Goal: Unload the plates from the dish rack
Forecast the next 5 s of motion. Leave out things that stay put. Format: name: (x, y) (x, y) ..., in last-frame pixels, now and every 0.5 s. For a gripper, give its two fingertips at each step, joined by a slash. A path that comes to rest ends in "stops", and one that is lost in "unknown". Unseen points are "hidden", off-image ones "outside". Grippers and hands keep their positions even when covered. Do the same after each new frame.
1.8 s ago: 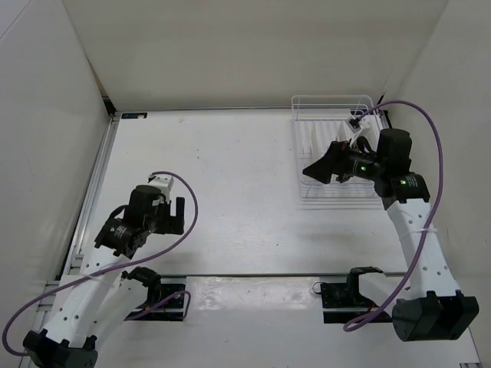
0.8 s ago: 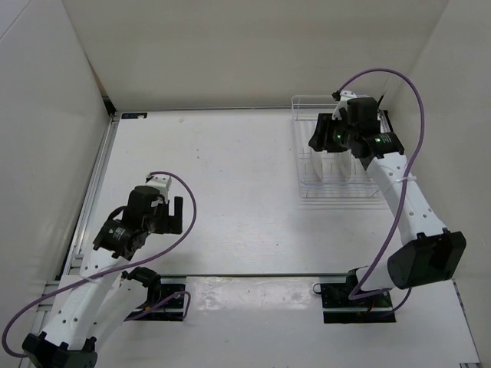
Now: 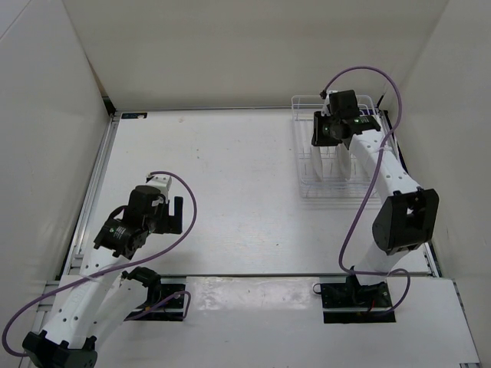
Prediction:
green and red rimmed plate: (317, 151) (317, 151) (317, 150) (317, 134) (299, 128) (279, 156) (267, 180) (264, 186) stops
robot's right gripper: (313, 142)/(319, 142) (314, 140)/(315, 140) (315, 137)/(315, 137) (313, 126)/(313, 126) (296, 116)/(296, 116) (254, 172)/(254, 172) (250, 182)/(250, 182) (243, 188)/(243, 188) (242, 196)/(244, 194) (237, 202)/(240, 200) (232, 197)/(246, 184)

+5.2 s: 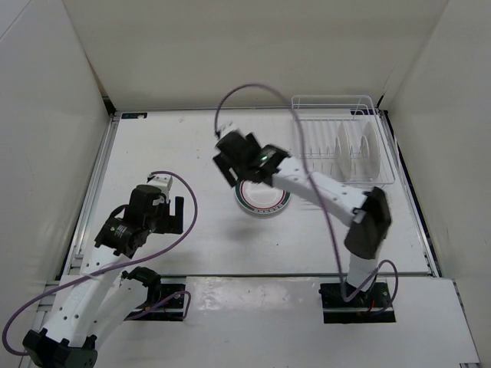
green and red rimmed plate: (343, 151) (343, 151) (343, 151) (343, 151) (346, 152) (345, 152) (357, 138) (315, 136) (267, 142) (267, 159) (270, 174)
robot's right gripper: (236, 174)/(257, 160) (320, 101)/(346, 106) (331, 127)/(350, 133) (339, 136)/(350, 140) (343, 136)/(347, 138) (344, 135)/(345, 136) (352, 118)/(352, 119) (313, 115)/(313, 115) (247, 148)/(247, 148) (247, 165)/(247, 165) (252, 182)/(252, 182)

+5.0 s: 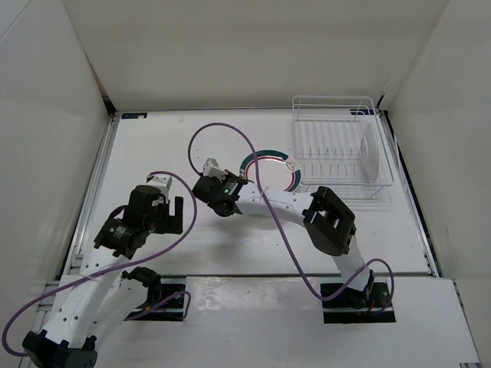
green and red rimmed plate: (270, 174) (263, 186) stops
robot's right gripper: (252, 182)/(252, 182) (246, 191)/(246, 191) (244, 194)/(246, 192) (242, 200)/(248, 192) (238, 208)/(247, 199) (240, 203)/(250, 195) (246, 201)/(254, 195) (319, 121)/(332, 122) (370, 136)/(384, 143) (375, 125)/(385, 133) (374, 130)/(378, 132)

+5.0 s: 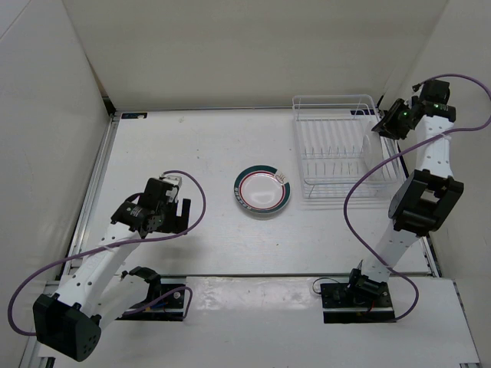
white plate with thin dark rim: (373, 149) (373, 150) (371, 151) (371, 150) (378, 137) (371, 121) (322, 150) (288, 222) (298, 233) (307, 238) (309, 241)
robot's right gripper: (374, 129)/(378, 133) (374, 132)/(376, 133) (376, 131)/(376, 132) (379, 128)/(379, 128) (386, 111)/(386, 111) (377, 98)/(377, 98) (318, 128)/(318, 128) (273, 213)/(273, 213) (280, 231)/(280, 231) (284, 242)/(284, 242) (284, 253)/(284, 253)

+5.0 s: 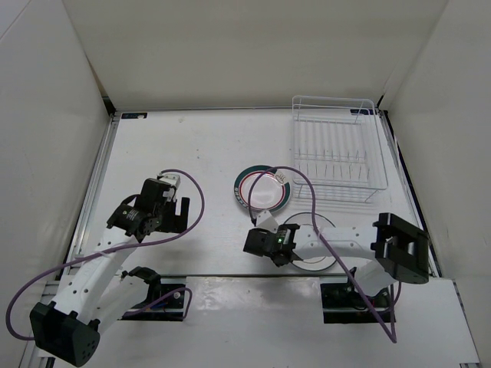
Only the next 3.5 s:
robot's right gripper: (284, 253)/(284, 253) (273, 259)/(288, 250) (274, 222)/(293, 212) (284, 188)/(297, 184) (286, 181)/(296, 179) (282, 180)/(296, 177) (283, 179)/(306, 173) (306, 206)/(330, 200)

